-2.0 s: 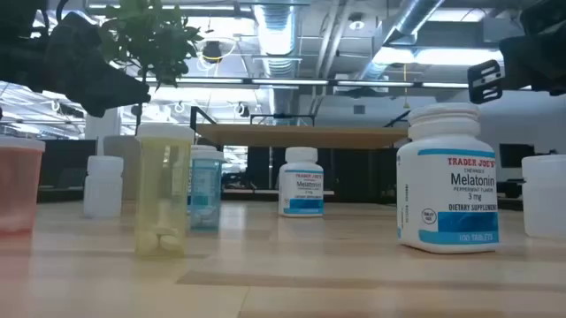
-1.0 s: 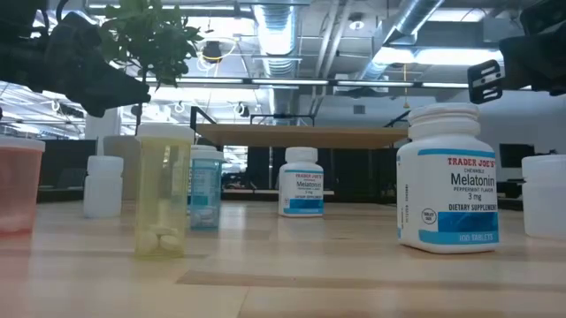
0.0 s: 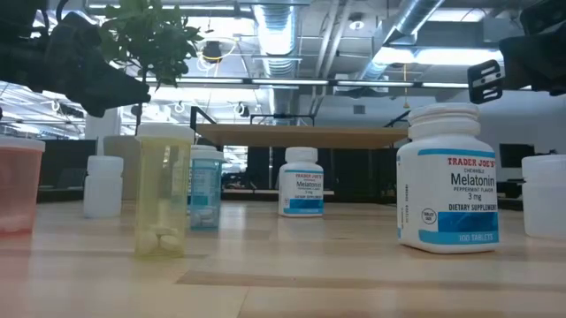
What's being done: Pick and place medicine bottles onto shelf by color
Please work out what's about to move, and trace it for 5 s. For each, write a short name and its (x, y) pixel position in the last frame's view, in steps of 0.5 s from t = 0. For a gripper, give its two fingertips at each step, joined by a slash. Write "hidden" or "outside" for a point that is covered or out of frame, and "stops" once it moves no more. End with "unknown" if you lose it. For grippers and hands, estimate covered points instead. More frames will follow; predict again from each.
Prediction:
robot's left gripper: (149, 100)/(147, 93) (149, 100)/(147, 92) (150, 97)/(148, 88) (152, 56)/(145, 41) (152, 24)/(141, 3) (203, 22)/(195, 2) (215, 34)/(209, 17) stops
robot's right gripper: (504, 47)/(499, 49) (501, 45)/(496, 47) (499, 22)/(495, 25) (461, 26)/(458, 28) outside outside/(432, 7) (437, 70)/(418, 96) (444, 136)/(424, 154) (444, 160)/(424, 172) (446, 186)/(426, 194) (438, 183)/(421, 191)

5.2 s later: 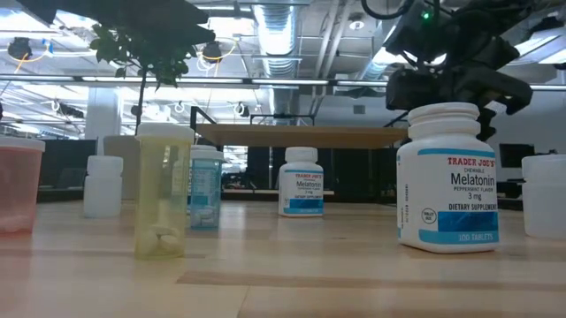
small white bottle: hidden (344, 88) (352, 110) (352, 119) (351, 124) stops
robot's right gripper: (432, 182)/(420, 188) (354, 89)/(352, 96) (347, 103)/(352, 104) (341, 120)/(347, 122) (339, 119)/(349, 122) (338, 85)/(347, 92) (412, 13)/(411, 34) outside/(542, 33) outside/(536, 127) outside/(540, 159) outside/(534, 191)

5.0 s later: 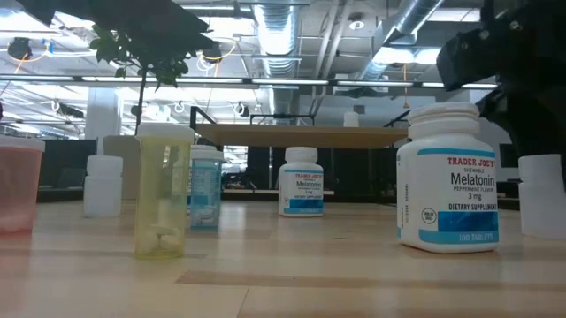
plain white bottle: (547, 196) (539, 197) (492, 130) (368, 69) (359, 96) (356, 115) stops
robot's left gripper: (213, 44)/(207, 30) (212, 47)/(205, 34) (212, 47)/(206, 33) (212, 47)/(206, 33) (212, 47)/(206, 33) (212, 46)/(206, 32) (212, 46)/(206, 33) (212, 46)/(206, 32) (212, 47)/(205, 33) (167, 77)/(151, 62) (162, 72)/(147, 54)
robot's right gripper: outside/(536, 191) (550, 191)/(522, 188) (499, 129)/(483, 133) (363, 59)/(364, 63) (354, 92)/(361, 95) (352, 114)/(359, 116) (350, 114)/(364, 117) (347, 78)/(360, 83) (364, 6)/(366, 21) outside/(444, 3) (364, 20)/(362, 31)

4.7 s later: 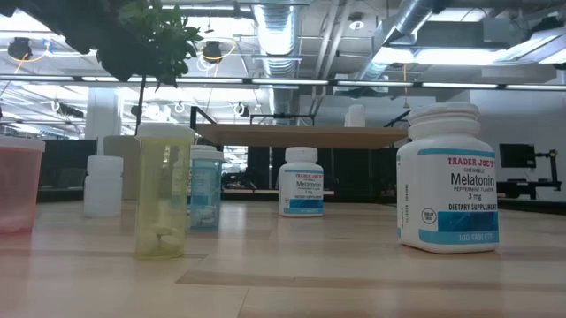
white and blue melatonin bottle: (301, 183) (301, 183) (301, 183) (301, 183) (301, 183) (303, 183) (328, 184) (333, 184) stops
robot's right gripper: (429, 2)/(431, 15) (320, 55)/(319, 59) (309, 111)/(304, 117) (295, 114)/(291, 119) (303, 136)/(296, 135) (304, 153)/(296, 149) (309, 173)/(300, 167) (335, 90)/(328, 97) (352, 85)/(346, 92) (356, 99)/(350, 97) (351, 133)/(335, 130)

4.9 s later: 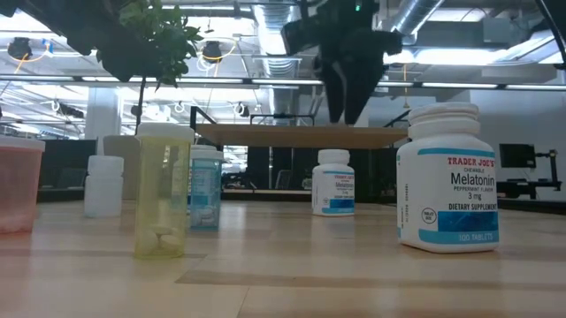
white and blue melatonin bottle: (333, 184) (333, 184) (333, 184) (333, 184) (334, 184) (326, 141) (300, 94) (294, 98) (308, 109) (316, 115) (317, 115)
robot's right gripper: (353, 125)/(337, 122) (348, 147)/(330, 143) (344, 162)/(326, 156) (347, 172)/(326, 166) (341, 172)/(325, 167) (327, 130)/(319, 130) (280, 36)/(278, 37) (297, 85)/(298, 86) (307, 104)/(307, 105) (305, 105)/(306, 106) (301, 43)/(300, 53)

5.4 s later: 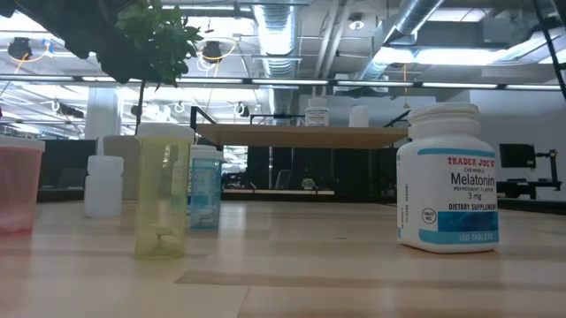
white and blue melatonin bottle: (447, 180) (447, 180) (447, 180) (447, 180) (447, 180) (424, 159) (328, 53) (317, 82) (317, 96) (317, 100) (317, 101)
robot's right gripper: outside outside/(381, 11) (468, 47)/(424, 77) (457, 88)/(419, 106) (467, 139)/(422, 144) (446, 151)/(414, 152) (339, 40)/(329, 49) (316, 75)/(317, 77) (318, 88)/(319, 91) stops

